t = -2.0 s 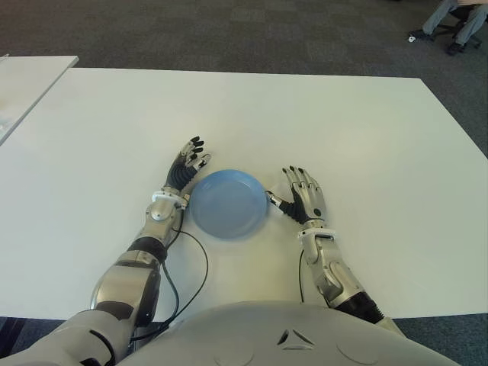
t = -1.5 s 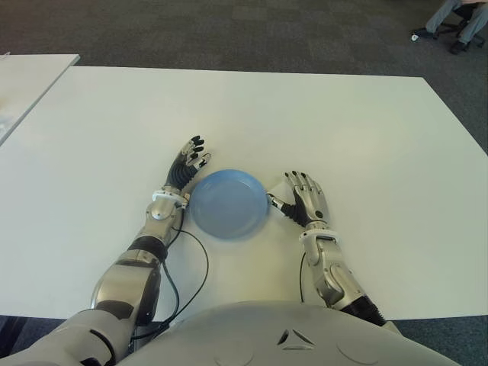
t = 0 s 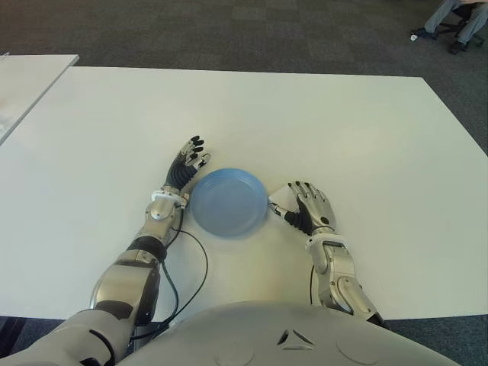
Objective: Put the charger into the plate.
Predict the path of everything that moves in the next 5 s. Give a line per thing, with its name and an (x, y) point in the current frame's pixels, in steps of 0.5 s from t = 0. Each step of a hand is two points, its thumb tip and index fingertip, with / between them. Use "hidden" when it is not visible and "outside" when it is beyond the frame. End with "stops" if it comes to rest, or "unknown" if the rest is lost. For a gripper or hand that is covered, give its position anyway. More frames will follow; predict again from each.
right robot hand: (270, 203)/(288, 184) (270, 205)/(289, 185) (271, 209)/(291, 186) (271, 211)/(291, 186) (271, 214)/(291, 188) (270, 217)/(292, 189) (279, 215)/(304, 195) (280, 214)/(306, 193) (281, 213)/(306, 193) (281, 213)/(305, 192) (277, 210)/(302, 183)

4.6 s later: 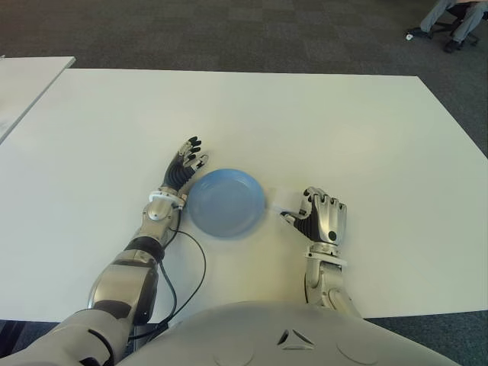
right robot hand: (281, 213)/(305, 192) (276, 210)/(302, 181) (273, 208)/(300, 170) (272, 208)/(298, 169) (276, 209)/(296, 171) (281, 212)/(296, 174) (287, 214)/(296, 176) (289, 213)/(296, 175) (290, 211)/(295, 173) (288, 210)/(294, 172) (285, 209)/(292, 171)

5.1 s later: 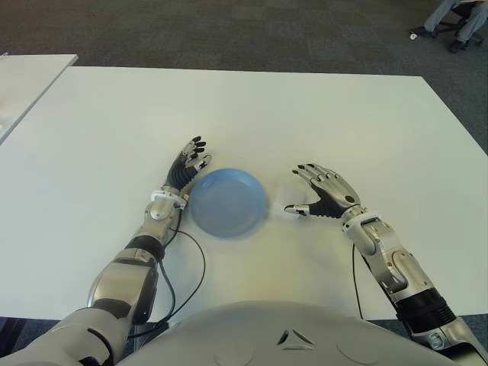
right robot hand: (284, 209)/(292, 171) (280, 212)/(290, 175) (278, 213)/(289, 178) (279, 216)/(290, 180) (279, 216)/(289, 181) (279, 217)/(289, 181) (279, 218)/(288, 181) (279, 219)/(288, 181) (280, 220)/(288, 180) (280, 218)/(290, 181) (279, 215)/(294, 185)

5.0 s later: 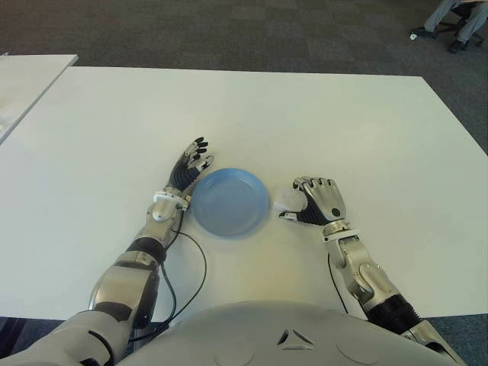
white charger: (291, 201) (294, 199) (294, 199) (294, 198) (296, 195) (297, 180) (291, 167) (284, 165) (264, 168) (248, 176) (233, 184)
right robot hand: (279, 215)/(294, 185) (283, 213)/(300, 185) (282, 213)/(299, 185) (283, 212)/(300, 183) (285, 209)/(302, 181) (285, 196)/(303, 166) (279, 184)/(298, 152) (272, 181)/(290, 148) (253, 185)/(268, 151) (239, 193)/(252, 159) (224, 201)/(236, 166)

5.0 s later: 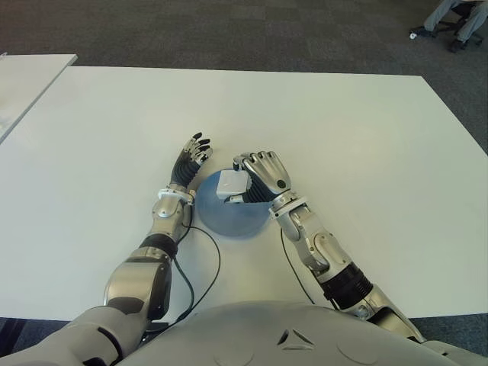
white charger: (233, 184) (233, 186) (233, 189) (239, 197) (244, 204) stops
right robot hand: (224, 201)/(236, 166) (223, 202)/(232, 163) (223, 204)/(229, 159) (220, 203)/(226, 158) (217, 202)/(224, 157) (226, 190)/(236, 144) (255, 159)/(271, 117) (275, 151)/(297, 117) (270, 157)/(291, 125) (266, 161)/(283, 132) (263, 165)/(279, 138)

